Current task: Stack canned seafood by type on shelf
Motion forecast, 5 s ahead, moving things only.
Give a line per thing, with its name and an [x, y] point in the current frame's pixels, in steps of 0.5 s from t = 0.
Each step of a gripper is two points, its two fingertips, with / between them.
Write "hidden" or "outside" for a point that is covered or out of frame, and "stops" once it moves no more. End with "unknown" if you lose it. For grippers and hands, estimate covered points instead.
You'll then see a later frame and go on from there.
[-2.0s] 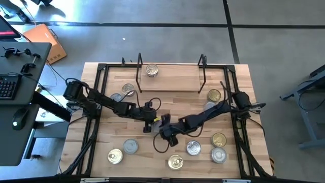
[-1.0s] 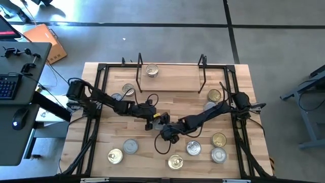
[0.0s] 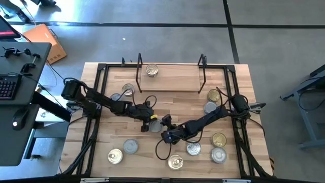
grey-lidded can: [155, 126] [155, 121] [155, 122] [155, 121] [155, 118] [155, 116] [154, 116] [154, 121] [165, 101] [170, 76] hidden
robot's left gripper: [156, 120]/[156, 120] [154, 115]/[154, 115] [156, 116]/[156, 116] [153, 116]/[153, 116] [152, 113]/[152, 113] [152, 112]/[152, 112] [151, 114]/[151, 114] [151, 114]/[151, 114] [149, 111]/[149, 111] [146, 112]/[146, 112] [146, 111]/[146, 111]
robot's right gripper: [164, 131]/[161, 123] [162, 132]/[159, 123] [161, 128]/[158, 120] [161, 129]/[158, 120] [159, 129]/[157, 120] [159, 127]/[157, 118] [158, 121]/[156, 114] [157, 121]/[157, 117] [170, 97]/[171, 94] [174, 74]/[175, 70] [175, 74]/[176, 71]

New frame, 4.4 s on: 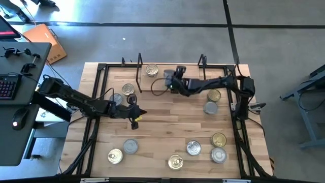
robot's left gripper: [147, 112]/[147, 112] [146, 111]/[146, 111] [146, 111]/[146, 111] [146, 111]/[146, 111] [146, 111]/[146, 111] [146, 111]/[146, 111] [146, 111]/[146, 111] [146, 111]/[146, 111] [144, 113]/[144, 113] [142, 123]/[142, 123] [146, 127]/[146, 127]
robot's right gripper: [174, 76]/[175, 72] [175, 74]/[176, 71] [175, 80]/[176, 75] [175, 81]/[176, 74] [170, 80]/[171, 73] [170, 77]/[171, 73] [172, 75]/[172, 74] [172, 71]/[172, 71] [165, 77]/[165, 77] [161, 125]/[161, 125] [173, 155]/[173, 155]

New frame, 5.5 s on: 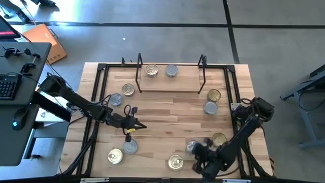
silver pull-tab can: [193, 148] [181, 139] [169, 129] [163, 126] [162, 125] [161, 126] [160, 126] [160, 125] stops
robot's left gripper: [147, 127]/[147, 127] [148, 125]/[148, 125] [155, 124]/[155, 124] [159, 123]/[159, 123] [160, 121]/[160, 121] [158, 121]/[158, 121] [160, 120]/[160, 120] [160, 119]/[160, 119] stops
robot's right gripper: [192, 152]/[192, 152] [187, 139]/[187, 139] [169, 126]/[169, 126] [161, 128]/[161, 128] [162, 133]/[162, 133] [162, 134]/[164, 128] stops

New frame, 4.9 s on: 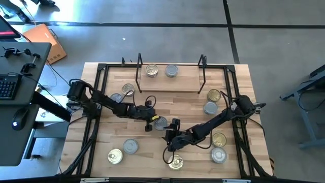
silver pull-tab can: [160, 123] [162, 122] [162, 122] [162, 122] [162, 121] [161, 120] [163, 115] [170, 100] [177, 85] hidden hidden
robot's left gripper: [160, 117]/[160, 117] [160, 117]/[160, 117] [160, 118]/[160, 118] [160, 117]/[160, 117] [160, 116]/[160, 116] [159, 116]/[159, 116] [158, 116]/[158, 116] [154, 114]/[154, 114] [153, 118]/[153, 118] stops
robot's right gripper: [162, 137]/[164, 128] [164, 132]/[163, 124] [165, 131]/[164, 124] [165, 129]/[163, 122] [164, 128]/[162, 121] [164, 125]/[162, 118] [162, 125]/[161, 121] [173, 107]/[174, 103] [181, 84]/[183, 80] [186, 79]/[186, 76] [188, 85]/[187, 79]

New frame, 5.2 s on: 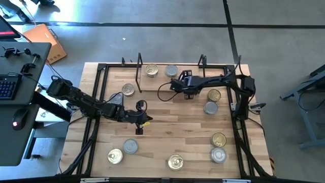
robot's right gripper: [187, 86]/[187, 79] [187, 85]/[188, 79] [188, 87]/[188, 79] [186, 83]/[188, 76] [187, 77]/[187, 77] [189, 75]/[189, 75] [186, 75]/[186, 75] [187, 77]/[187, 77] [179, 76]/[179, 76] [176, 112]/[176, 112] [209, 142]/[209, 142]

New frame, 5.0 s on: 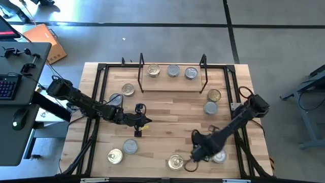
plain silver can: [218, 155] hidden hidden hidden hidden hidden [170, 128] [170, 128] [168, 126] [166, 125] [165, 124]
robot's left gripper: [152, 121]/[152, 121] [152, 121]/[152, 121] [152, 121]/[152, 121] [152, 121]/[152, 121] [153, 121]/[153, 121] [155, 123]/[155, 123] [156, 123]/[156, 123] [159, 124]/[159, 124] [161, 130]/[161, 130] [157, 127]/[157, 127] [159, 125]/[159, 125]
robot's right gripper: [209, 142]/[209, 142] [223, 153]/[223, 153] [224, 159]/[224, 159] [216, 160]/[216, 160] [193, 141]/[193, 141] [172, 132]/[172, 132] [170, 130]/[170, 129] [177, 136]/[181, 128] [174, 129]/[179, 118] [173, 132]/[177, 120] [166, 130]/[169, 120]

